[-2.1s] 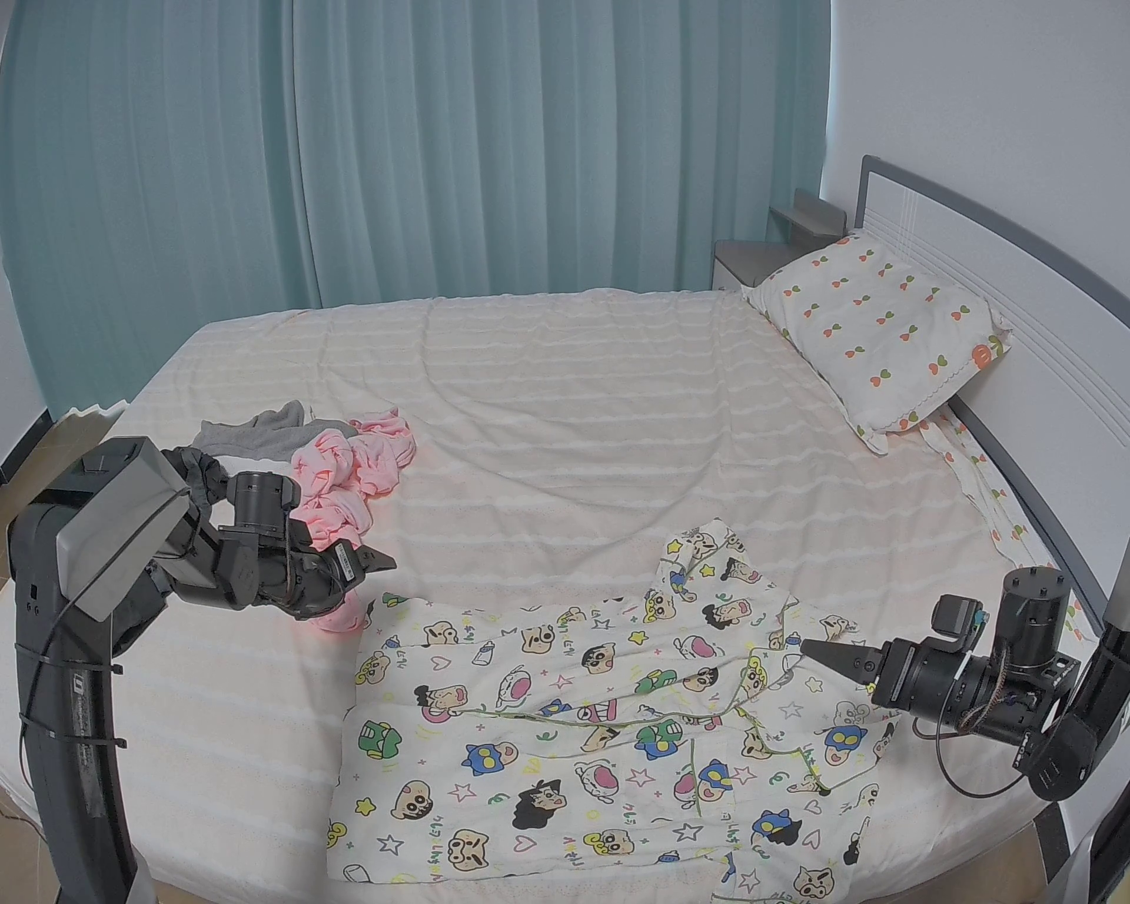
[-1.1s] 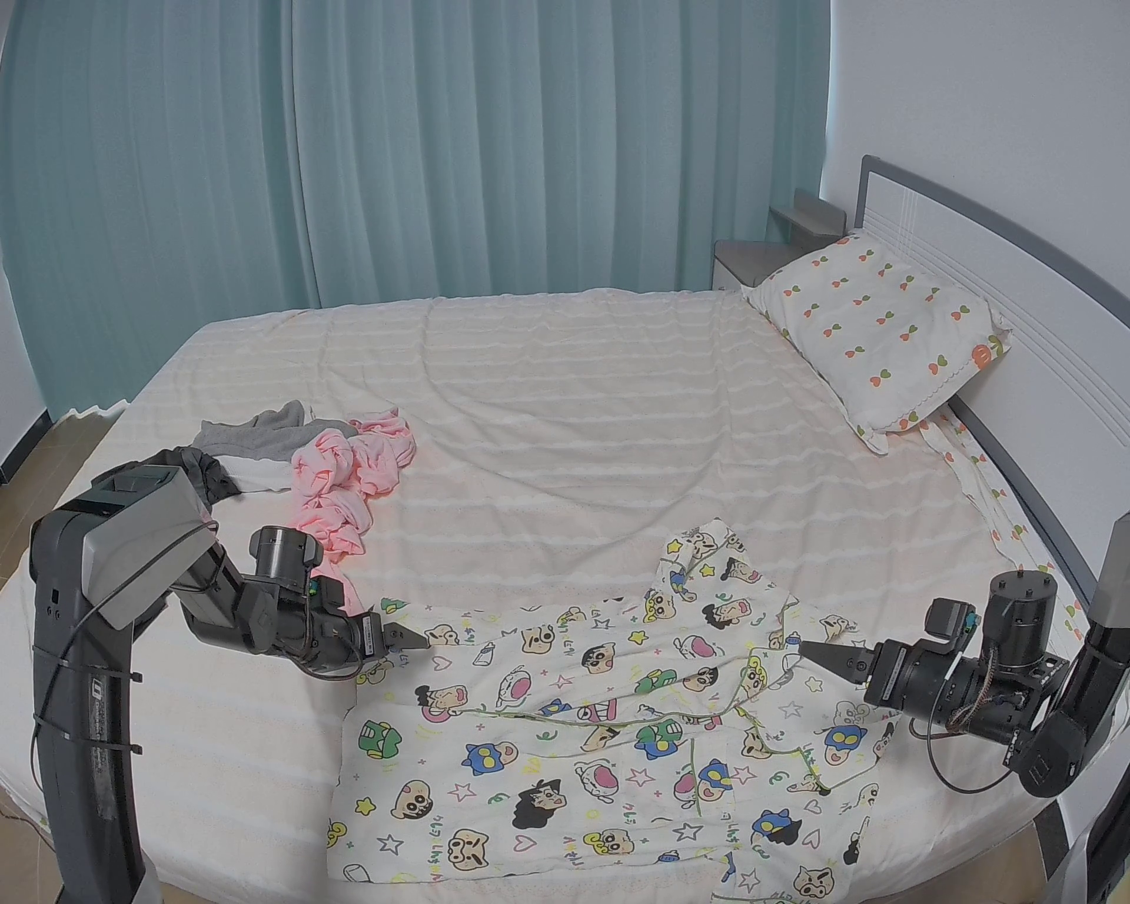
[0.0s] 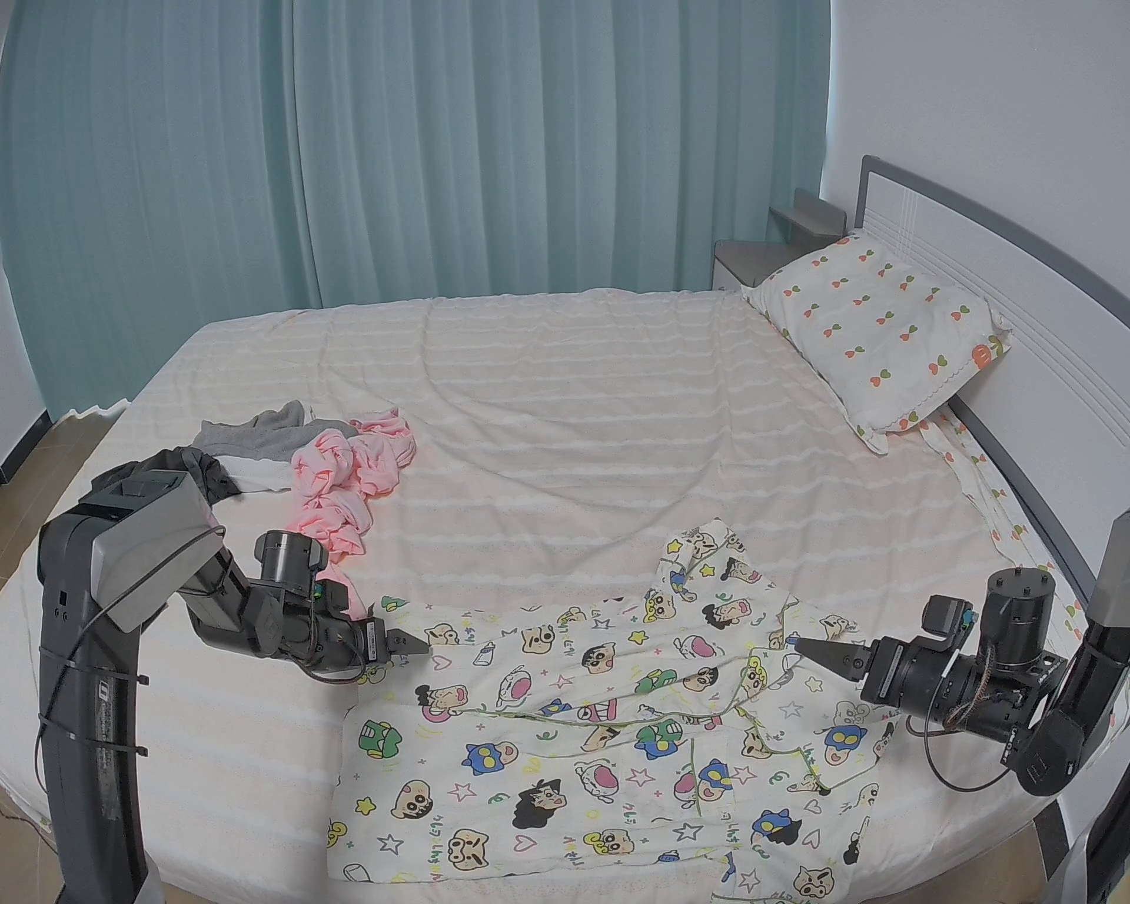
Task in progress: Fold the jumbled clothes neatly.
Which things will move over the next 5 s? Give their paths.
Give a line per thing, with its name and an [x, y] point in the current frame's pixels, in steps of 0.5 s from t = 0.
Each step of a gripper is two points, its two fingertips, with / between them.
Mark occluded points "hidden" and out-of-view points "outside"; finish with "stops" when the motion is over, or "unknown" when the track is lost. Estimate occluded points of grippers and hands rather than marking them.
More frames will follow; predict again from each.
robot's left gripper: [370, 661]/[425, 652] [390, 655]/[393, 654] [378, 592]/[380, 591] [378, 543]/[380, 542] [378, 538]/[381, 536] [349, 565]/[401, 529] [312, 590]/[364, 548] [309, 596]/[351, 535] [332, 593]/[376, 534] [333, 603]/[377, 544] [333, 607]/[377, 548]
robot's right gripper: [800, 642]/[850, 656] [801, 643]/[850, 656] [802, 637]/[852, 652] [803, 596]/[850, 614] [787, 561]/[836, 585] [788, 537]/[836, 566] [780, 539]/[829, 565] [775, 532]/[824, 557] [745, 556]/[795, 579] [698, 583]/[751, 602] [722, 584]/[724, 585]

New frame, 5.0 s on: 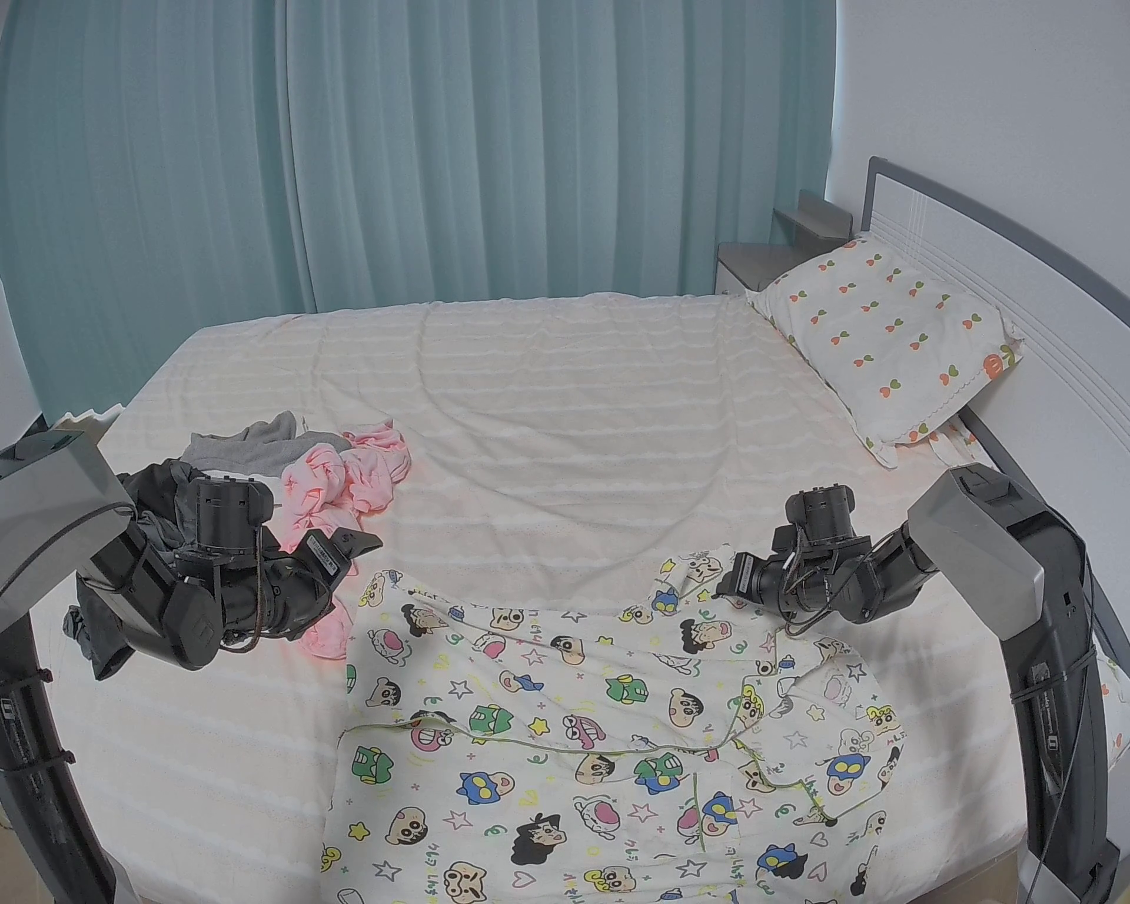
white cartoon-print pajama shirt: [599, 754] [601, 746] [604, 738] [606, 736] [606, 736] [606, 724] [609, 683] [613, 648] [614, 644] stops
robot's left gripper: [333, 607]/[377, 548] [329, 608]/[374, 549] [329, 602]/[373, 544] [331, 603]/[376, 545] [342, 625]/[390, 568] [341, 665]/[392, 607] [333, 709]/[385, 652] [311, 757]/[379, 733] [311, 750]/[382, 737] [342, 746]/[415, 753] [357, 747]/[424, 754]
robot's right gripper: [722, 584]/[724, 585] [748, 538]/[750, 539] [762, 518]/[764, 519] [765, 506]/[791, 522] [798, 524]/[843, 555] [843, 591]/[888, 623] [862, 704]/[908, 714] [847, 732]/[895, 740] [837, 744]/[886, 751] stops

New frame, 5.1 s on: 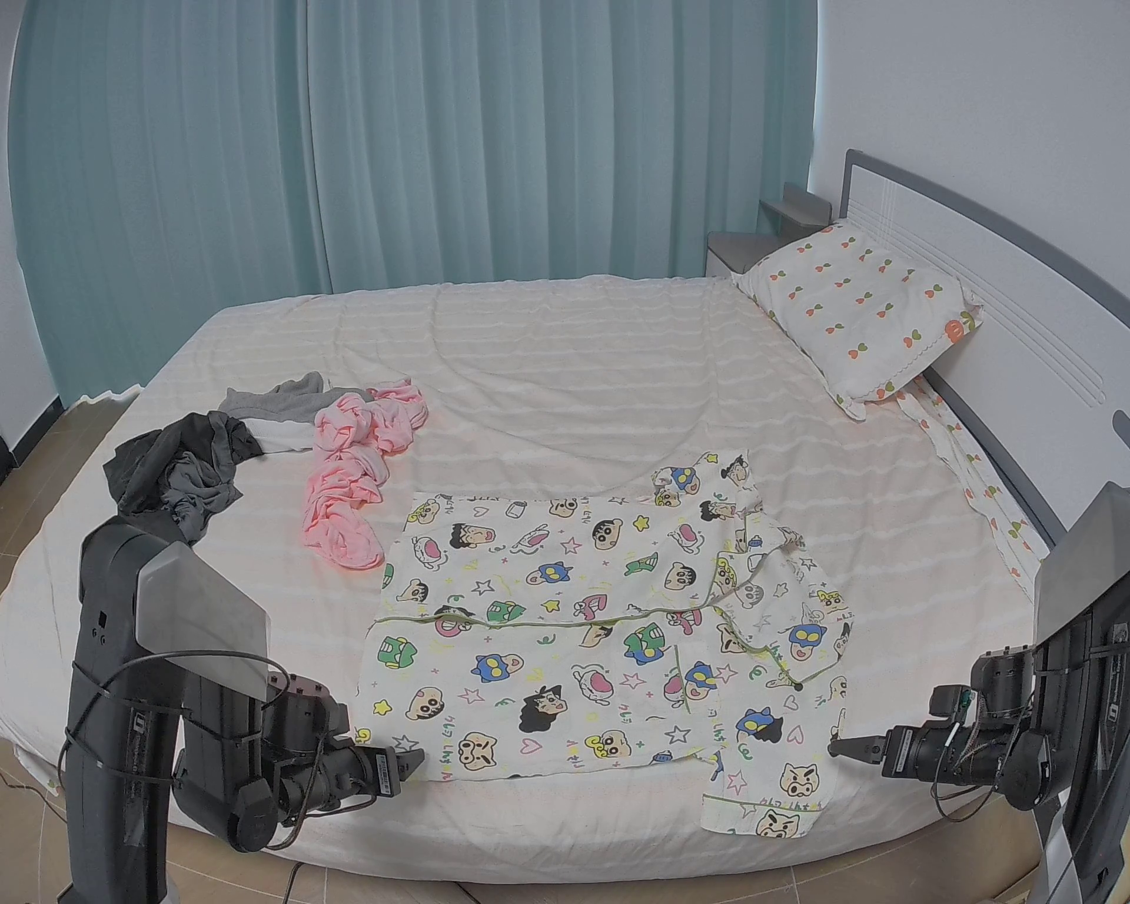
robot's left gripper: [368, 749]/[413, 753] [381, 749]/[385, 749] [371, 729]/[374, 729] [373, 733]/[377, 733] [378, 734]/[381, 733] [373, 740]/[377, 739] [362, 745]/[365, 745] [361, 747]/[365, 747] [362, 746]/[366, 746] [362, 746]/[365, 745] [363, 727]/[366, 727]
robot's right gripper: [834, 746]/[883, 752] [823, 755]/[873, 758] [800, 773]/[852, 770] [771, 758]/[824, 749] [781, 769]/[806, 760] [797, 777]/[800, 777] [814, 777]/[816, 776] [802, 770]/[823, 759] [753, 771]/[794, 752] [773, 752]/[775, 751] [789, 738]/[790, 738]

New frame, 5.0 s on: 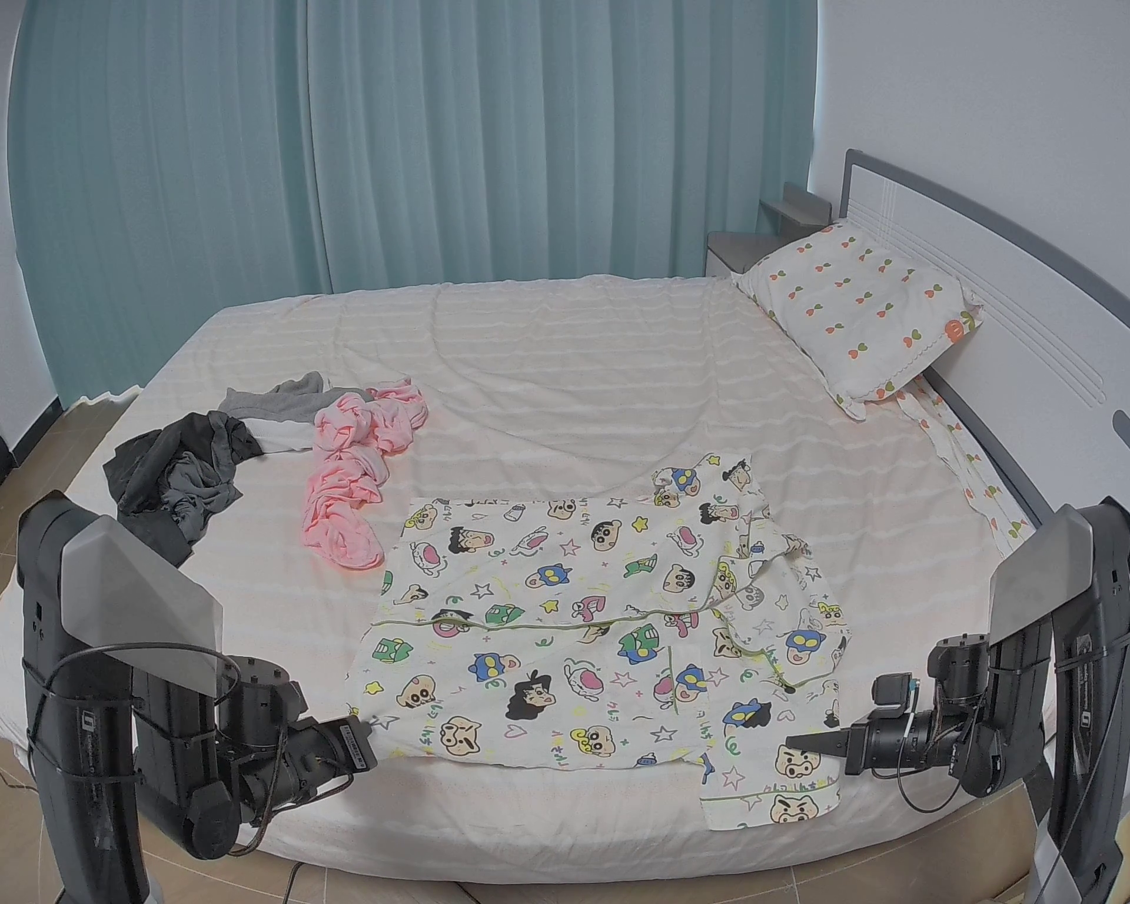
white cartoon-print pajama shirt: [609, 636] [612, 630] [615, 621] [615, 600] [609, 586] [609, 583] [609, 582] [609, 581] [609, 581] [610, 594] [612, 626]
robot's left gripper: [363, 727]/[366, 727] [361, 737]/[364, 736] [368, 681]/[371, 679] [372, 636]/[375, 634] [378, 616]/[380, 614] [397, 594]/[399, 591] [393, 596]/[411, 577] [356, 612]/[402, 557] [341, 629]/[385, 565] [327, 658]/[353, 578] [329, 673]/[346, 593]
robot's right gripper: [789, 738]/[790, 738] [793, 709]/[795, 709] [796, 677]/[797, 677] [795, 633]/[795, 633] [785, 593]/[786, 594] [781, 568]/[781, 569] [785, 559]/[789, 563] [808, 541]/[829, 567] [851, 554]/[872, 584] [872, 603]/[898, 637] [850, 649]/[881, 681]

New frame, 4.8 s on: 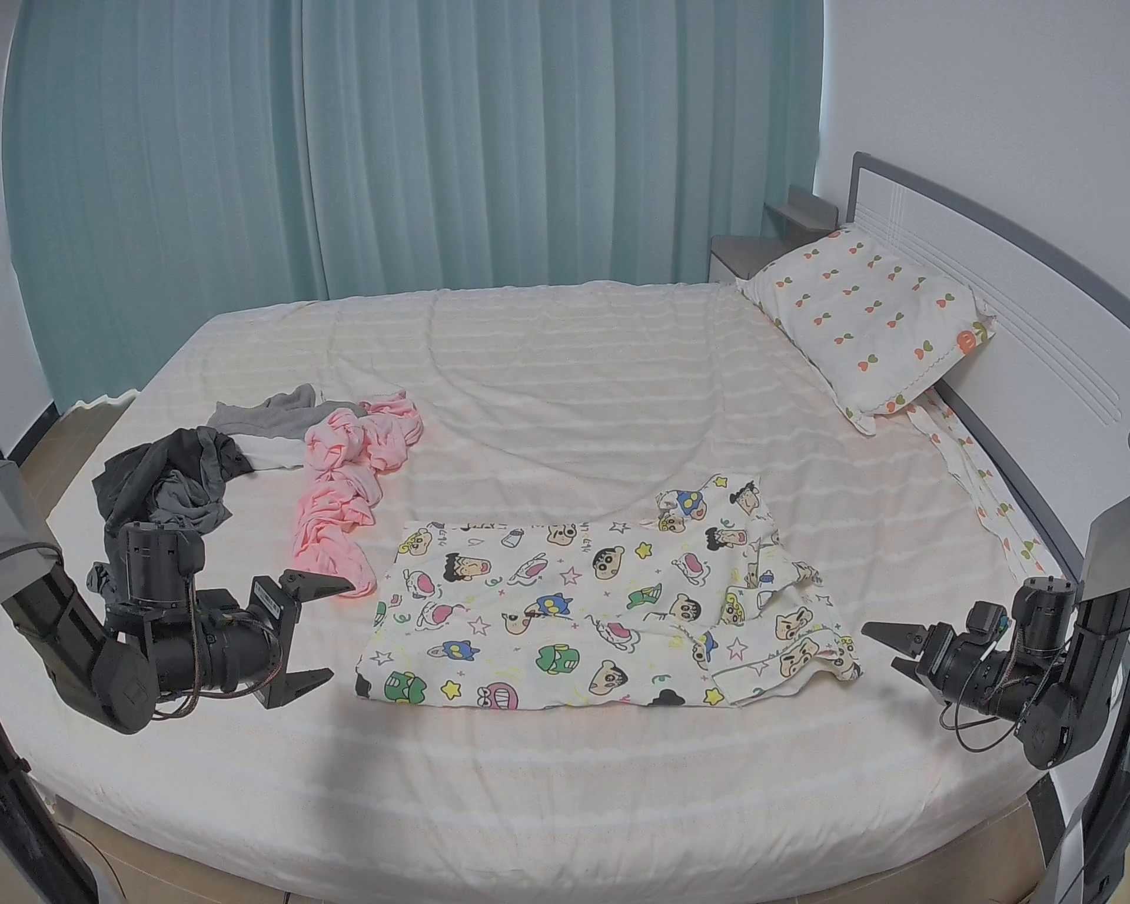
white cartoon-print pajama shirt: [611, 613] [613, 646] stops
robot's left gripper: [330, 673]/[350, 592] [333, 681]/[350, 603] [335, 691]/[355, 616] [337, 696]/[358, 623] [337, 697]/[358, 624] [338, 699]/[362, 629] [338, 702]/[365, 632] stops
robot's right gripper: [865, 631]/[893, 665] [816, 687]/[859, 712] [781, 695]/[827, 726] [759, 677]/[811, 708] [791, 689]/[844, 717] [824, 693]/[873, 710] [867, 691]/[906, 691] [850, 701]/[881, 684] [847, 704]/[859, 697] [866, 702]/[867, 701] [860, 711]/[862, 709]

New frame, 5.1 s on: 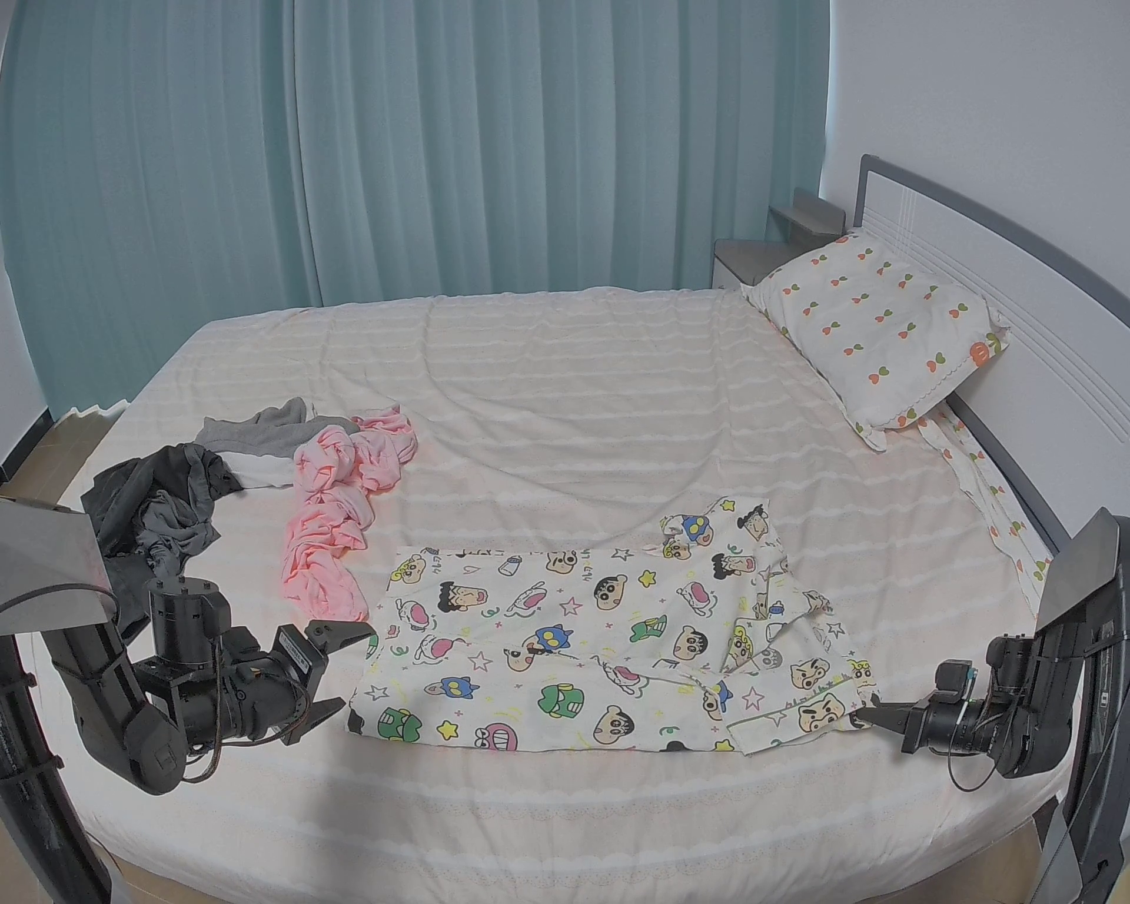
robot's left gripper: [343, 701]/[371, 633] [342, 701]/[371, 634] [344, 703]/[373, 636] [347, 706]/[386, 647] [349, 698]/[414, 677] [331, 656]/[395, 647] [361, 654]/[426, 647] [371, 658]/[435, 653] [397, 666]/[413, 664] [393, 674]/[396, 673] [381, 663]/[384, 663]
robot's right gripper: [860, 708]/[868, 704] [874, 662]/[903, 659] [805, 658]/[835, 672] [788, 675]/[824, 689] [812, 661]/[844, 678] [845, 652]/[868, 671] [846, 655]/[869, 674] [844, 661]/[866, 679] [843, 661]/[865, 680] [842, 662]/[865, 680] [836, 672]/[862, 682]

